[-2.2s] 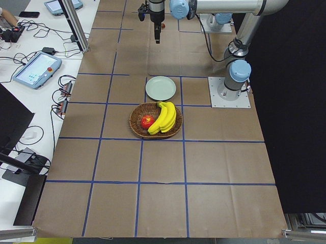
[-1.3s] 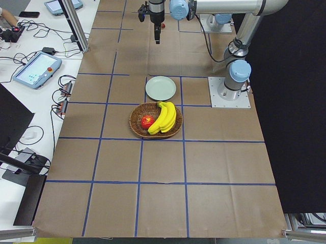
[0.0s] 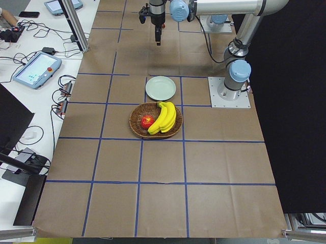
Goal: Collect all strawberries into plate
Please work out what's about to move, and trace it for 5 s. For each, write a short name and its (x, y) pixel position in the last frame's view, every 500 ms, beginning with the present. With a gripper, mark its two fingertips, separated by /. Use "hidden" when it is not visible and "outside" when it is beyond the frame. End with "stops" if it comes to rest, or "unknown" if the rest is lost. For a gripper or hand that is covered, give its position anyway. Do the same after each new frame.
red strawberry: (163, 25) hidden hidden hidden hidden hidden hidden (147, 53) (140, 53) (137, 52) (135, 51)
robot's left gripper: (159, 45)/(160, 35) (159, 46)/(160, 36) (160, 46)/(160, 36) (159, 46)/(160, 36) (159, 47)/(160, 37) (159, 46)/(160, 36) (159, 46)/(160, 36) (159, 47)/(160, 36) (158, 47)/(160, 37) (155, 50)/(156, 40) (143, 50)/(145, 40)
robot's right gripper: (165, 20)/(165, 14) (164, 29)/(164, 23) (165, 32)/(165, 26) (166, 32)/(166, 28) (163, 29)/(163, 27) (157, 31)/(157, 29) (152, 49)/(153, 46) (151, 57)/(152, 54) (149, 49)/(152, 43) (150, 30)/(151, 24) (152, 23)/(151, 18)

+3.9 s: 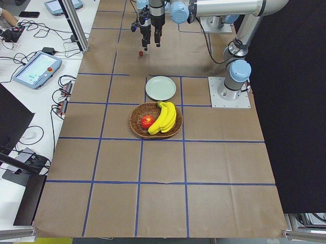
red strawberry: (141, 53) (138, 53) (135, 52) (134, 51) (134, 51) (134, 51) (134, 51) (135, 51) (135, 50) (148, 66) (155, 78)
robot's left gripper: (158, 47)/(160, 37) (156, 49)/(157, 39) (146, 50)/(148, 40) (133, 48)/(136, 38) (131, 50)/(134, 41) (134, 54)/(136, 45) (134, 56)/(135, 48) (134, 55)/(135, 50) (134, 53)/(135, 49) (145, 66)/(147, 63) (157, 87)/(159, 83)
robot's right gripper: (149, 52)/(152, 47) (149, 32)/(150, 26) (152, 24)/(152, 18) (152, 24)/(152, 18) (159, 28)/(158, 23) (160, 28)/(159, 24) (159, 26)/(158, 24) (155, 23)/(155, 21) (152, 20)/(152, 18) (153, 28)/(153, 26) (154, 40)/(154, 38)

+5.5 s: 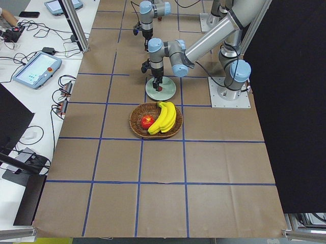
red strawberry: hidden (146, 52) (146, 52) (146, 52) (146, 52) (146, 52) (146, 52) (146, 53) (146, 55) (147, 58) (151, 69)
robot's left gripper: (158, 90)/(161, 84) (157, 90)/(161, 81) (156, 87)/(160, 78) (153, 75)/(156, 66) (150, 60)/(151, 50) (144, 57)/(145, 48) (145, 58)/(146, 49) (146, 57)/(147, 50) (145, 54)/(146, 51) (147, 63)/(148, 60) (157, 83)/(159, 80)
robot's right gripper: (152, 54)/(153, 52) (151, 56)/(152, 52) (148, 47)/(151, 40) (149, 28)/(150, 21) (158, 17)/(158, 11) (164, 20)/(163, 15) (164, 23)/(164, 18) (162, 23)/(162, 20) (161, 21)/(160, 19) (155, 16)/(155, 15) (154, 27)/(154, 25)

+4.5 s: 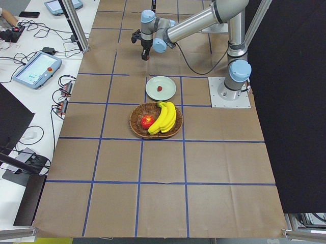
red strawberry: (159, 88) (162, 91) (165, 93) (168, 96) stops
red strawberry: (147, 57) (151, 69) (156, 80) (159, 90) stops
red strawberry: hidden hidden hidden hidden hidden (148, 53) (148, 53) (148, 53) (148, 53) (152, 61) (157, 70)
robot's left gripper: (146, 62)/(148, 59) (157, 83)/(159, 79) (160, 92)/(162, 88) (159, 93)/(163, 84) (155, 86)/(159, 76) (152, 71)/(154, 62) (148, 56)/(150, 47) (147, 55)/(149, 47) (148, 56)/(150, 50) (148, 54)/(148, 51) (153, 64)/(154, 62)
robot's right gripper: (155, 16)/(155, 15) (154, 27)/(154, 24) (153, 46)/(154, 43) (153, 54)/(154, 52) (151, 55)/(153, 50) (146, 34)/(149, 27) (152, 10)/(154, 4) outside outside stops

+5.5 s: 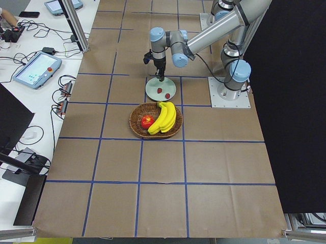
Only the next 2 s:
robot's left gripper: (162, 81)/(163, 78) (163, 84)/(164, 81) (160, 83)/(163, 75) (158, 65)/(161, 55) (159, 43)/(162, 33)

